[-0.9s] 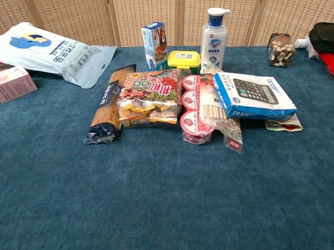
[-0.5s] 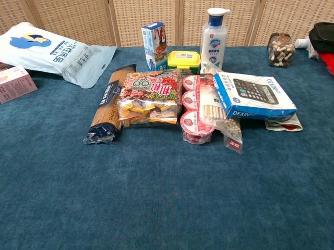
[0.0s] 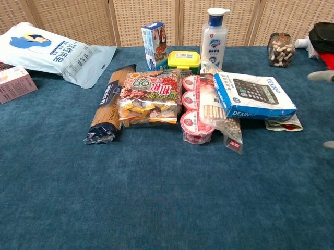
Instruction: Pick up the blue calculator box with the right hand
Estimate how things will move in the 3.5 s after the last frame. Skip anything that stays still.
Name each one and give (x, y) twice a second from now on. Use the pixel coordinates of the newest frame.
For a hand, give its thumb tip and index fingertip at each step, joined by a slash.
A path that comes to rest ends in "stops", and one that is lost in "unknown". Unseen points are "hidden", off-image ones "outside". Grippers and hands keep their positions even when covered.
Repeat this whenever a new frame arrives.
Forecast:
blue and white calculator box: (254, 96) (254, 96) (254, 96) (255, 95) (255, 94) (257, 92) (264, 87) (277, 66)
flat pale yellow packet: (278, 110) (278, 110) (278, 110) (278, 110) (278, 110) (277, 109) (279, 116) (281, 126)
right robot hand: (323, 144)/(308, 77) (271, 134)/(264, 72) (249, 127)/(243, 69) (246, 121)/(242, 64) (245, 119)/(241, 63) (244, 112)/(240, 69) (250, 97)/(250, 71) (265, 68)/(267, 46)

